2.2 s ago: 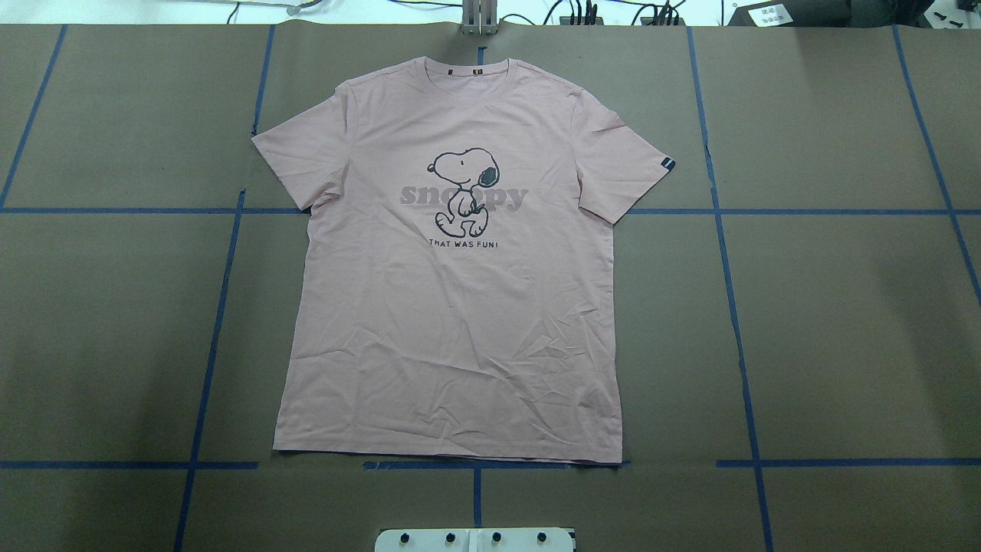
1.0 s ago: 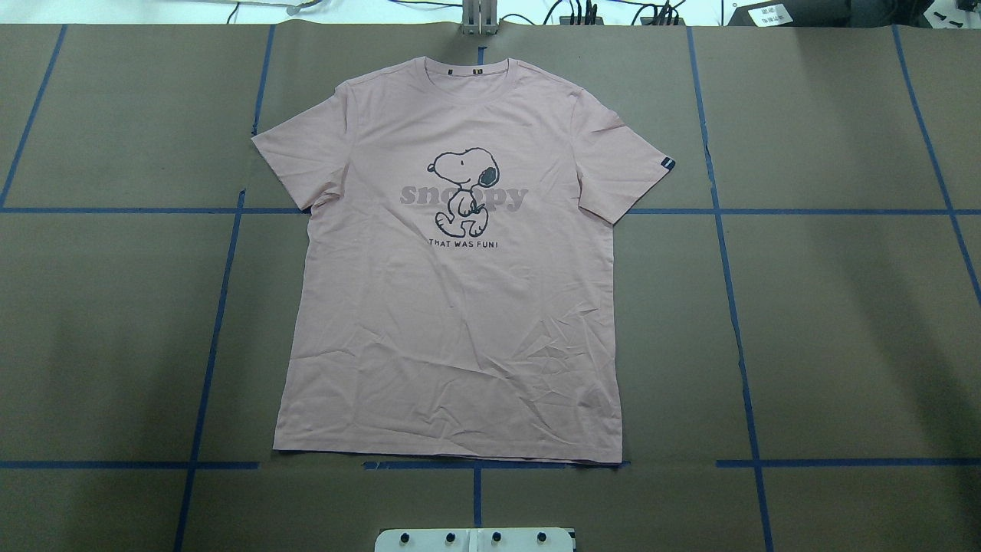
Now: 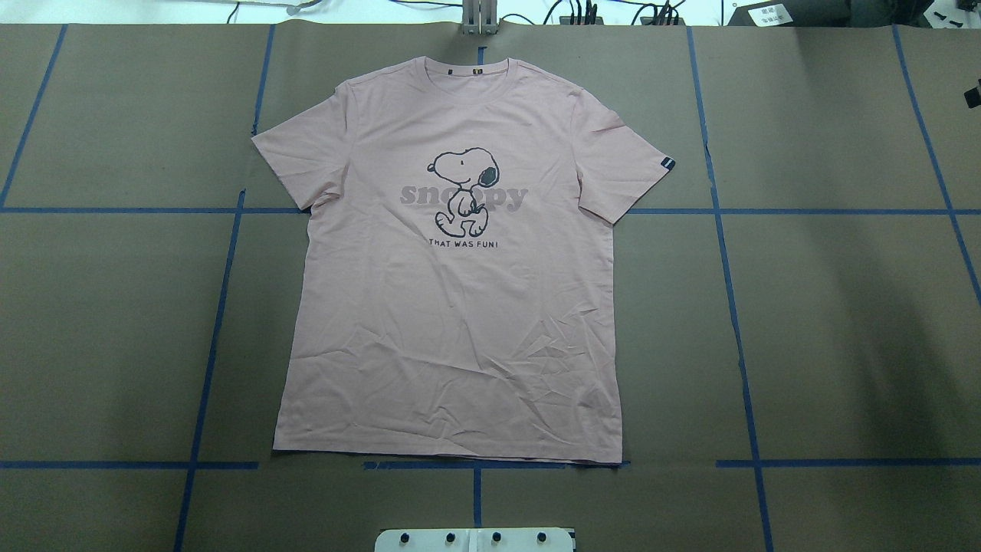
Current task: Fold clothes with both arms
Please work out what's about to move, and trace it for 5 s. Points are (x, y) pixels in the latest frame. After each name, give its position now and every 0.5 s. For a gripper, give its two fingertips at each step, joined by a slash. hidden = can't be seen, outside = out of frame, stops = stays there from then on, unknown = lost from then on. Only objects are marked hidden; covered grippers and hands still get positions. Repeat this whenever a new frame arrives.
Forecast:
robot's right gripper: (967, 101)/outside (822, 86)/(881, 81) (698, 118)/(747, 120) (668, 140)/(701, 143) (653, 148)/(683, 152) (652, 156)/(681, 160) (655, 157)/(676, 160) (659, 155)/(661, 155) (611, 129)/(612, 130) (559, 124)/(560, 125) (546, 134)/(548, 134)

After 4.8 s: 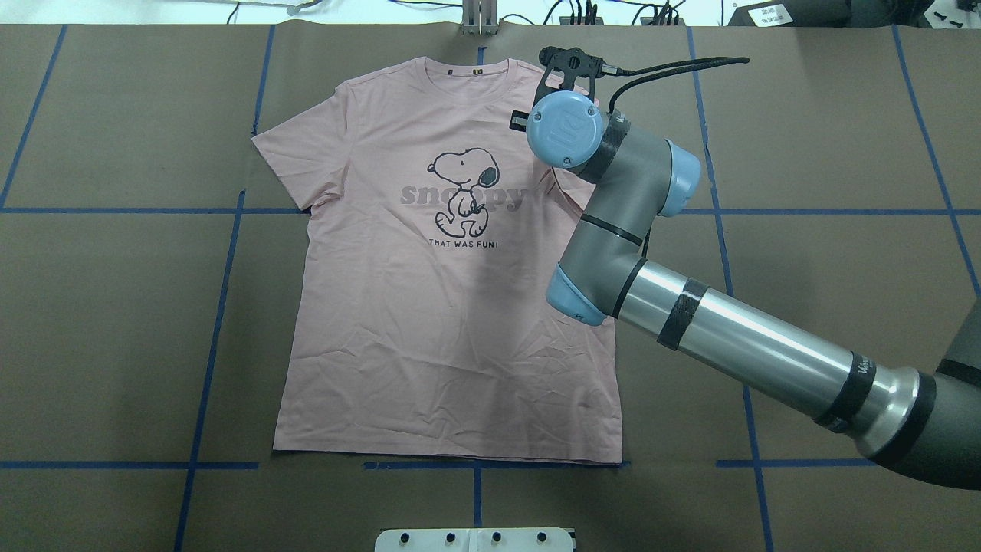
robot's left gripper: outside outside (41, 54)/(90, 83) (149, 86)/(190, 94) (223, 103)/(254, 106) (240, 123)/(269, 126) (250, 135)/(274, 138) (261, 138)/(267, 139) (274, 130)/(274, 131) (308, 110)/(309, 110) (360, 121)/(360, 121)
robot's right gripper: (549, 129)/(550, 130) (528, 124)/(558, 128) (575, 75)/(632, 75) (736, 67)/(792, 57) (770, 71)/(825, 60) stops

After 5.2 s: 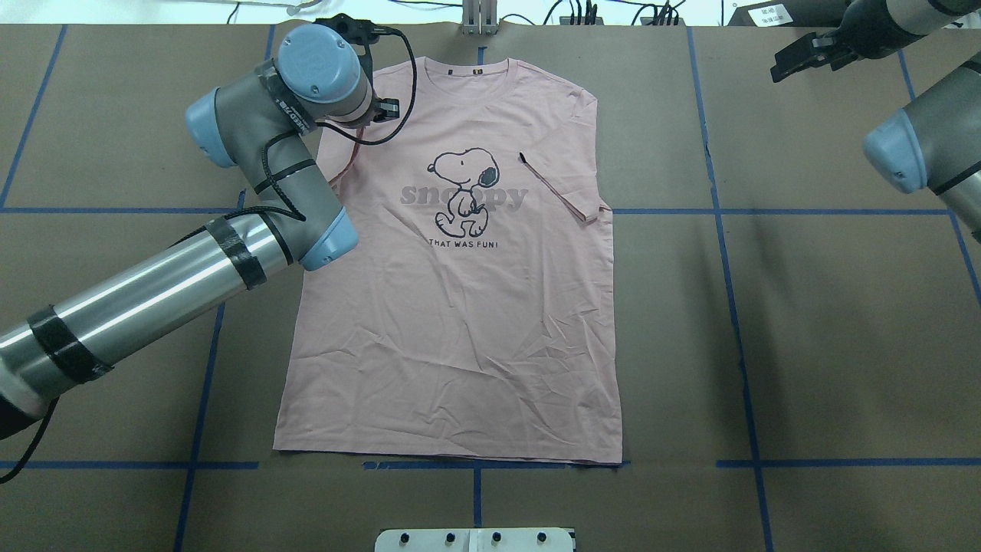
robot's left gripper: (367, 120)/(367, 120) (367, 114)/(385, 115) (332, 135)/(386, 139) (307, 221)/(363, 227) (282, 346)/(339, 348) (277, 429)/(321, 427) (269, 437)/(309, 435) (274, 437)/(301, 436) (275, 438)/(299, 437) (284, 440)/(292, 439) (290, 440)/(291, 440)
robot's right gripper: (774, 76)/(828, 65) (767, 76)/(822, 66) (687, 130)/(743, 130) (609, 290)/(667, 296) (598, 408)/(655, 413) (598, 424)/(656, 428) (598, 424)/(656, 427) (598, 425)/(656, 429) (598, 426)/(656, 429) (598, 427)/(656, 430) (595, 437)/(646, 445)

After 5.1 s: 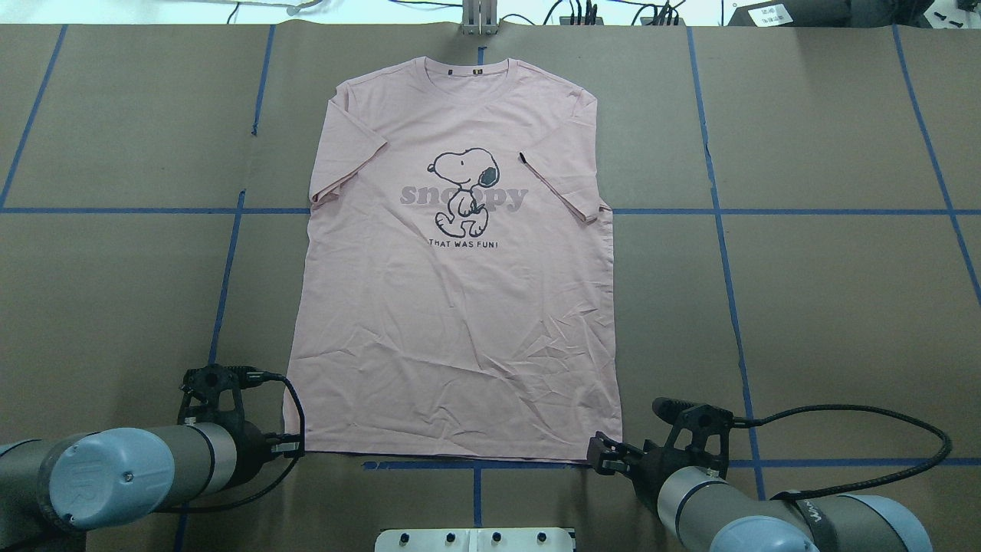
pink Snoopy T-shirt: (457, 265) (457, 265) (457, 265) (457, 265) (459, 265) (468, 302) (477, 344) (478, 311) (477, 267) (471, 254) (466, 241)
robot's left gripper: (290, 440)/(292, 440) (292, 440)/(293, 440) (292, 440)/(293, 440) (292, 441)/(293, 441) (300, 442)/(302, 442) (302, 454)/(304, 454) (272, 463)/(273, 463) (318, 341)/(319, 342) (313, 222)/(314, 223) (313, 175)/(315, 175) (310, 151)/(311, 151)
robot's right gripper: (596, 438)/(643, 445) (590, 440)/(626, 448) (595, 442)/(622, 447) (598, 445)/(617, 449) (609, 443)/(610, 443) (639, 452)/(640, 453) (696, 472)/(697, 472) (623, 371)/(624, 371) (616, 227)/(617, 228) (616, 172)/(617, 172) (613, 151)/(614, 151)

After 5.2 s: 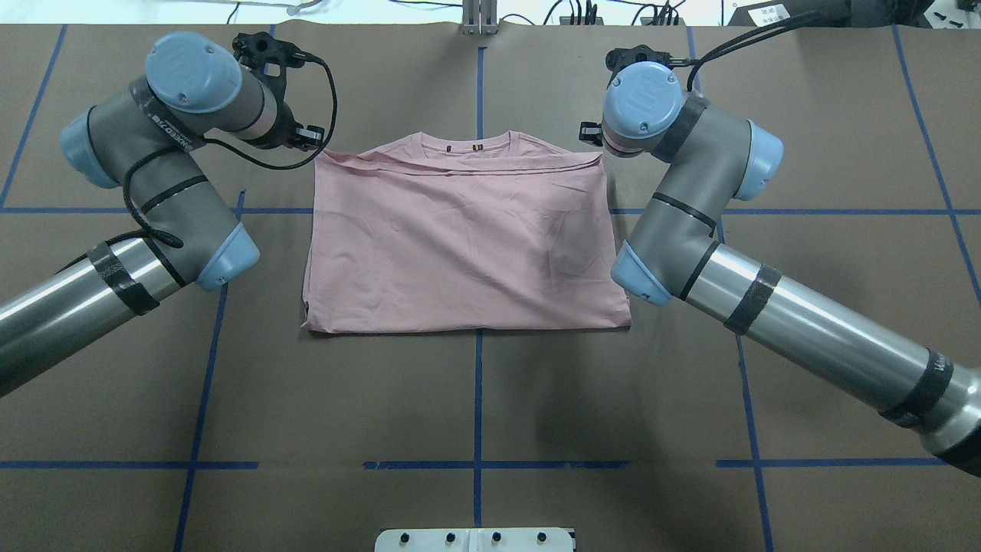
pink Snoopy T-shirt: (464, 236) (464, 235) (464, 235) (464, 235) (464, 235) (464, 235) (455, 232) (416, 221) (387, 199) (380, 184) (379, 184)
robot's left gripper: (298, 144)/(305, 145) (267, 132)/(319, 145) (263, 221)/(316, 231) (296, 314)/(333, 315) (297, 326)/(329, 327) (307, 328)/(324, 328) (305, 318)/(306, 318) (240, 228)/(240, 229) (243, 118)/(244, 118) (239, 77)/(255, 83) (183, 50)/(231, 74)
robot's right gripper: (614, 146)/(624, 146) (598, 142)/(648, 141) (599, 149)/(655, 148) (595, 154)/(650, 153) (594, 154)/(649, 153) (596, 155)/(651, 154) (596, 157)/(651, 156) (597, 163)/(652, 162) (595, 163)/(650, 161) (589, 161)/(644, 159) (517, 154)/(566, 162)

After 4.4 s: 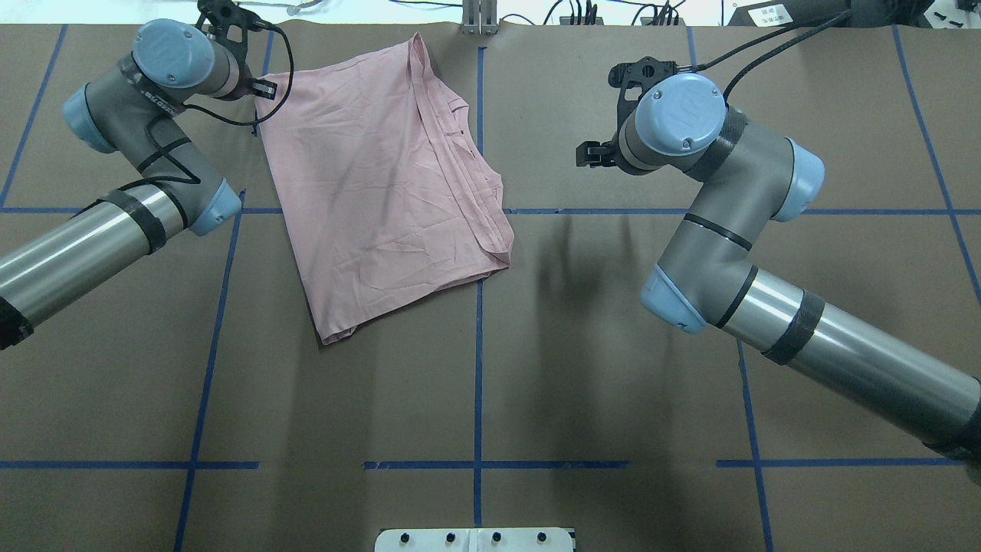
pink Snoopy T-shirt: (380, 184) (379, 184) (379, 184) (379, 184) (379, 184) (379, 184) (380, 185) (409, 205) (460, 240) (475, 255) (475, 255)
robot's left gripper: (249, 85)/(256, 88) (191, 54)/(233, 74) (180, 49)/(229, 74) (180, 49)/(229, 73) (179, 49)/(229, 74) (180, 50)/(229, 75) (182, 51)/(231, 75) (188, 52)/(238, 74) (196, 56)/(245, 78) (226, 71)/(275, 89) (281, 164)/(333, 169)
robot's right gripper: (593, 162)/(648, 160) (543, 152)/(596, 157) (472, 166)/(508, 174) (471, 184)/(500, 189) (479, 194)/(504, 198) (485, 197)/(501, 199) (490, 197)/(490, 197) (526, 214)/(526, 214) (573, 300)/(573, 300) (584, 334)/(605, 334) (600, 325)/(658, 324)

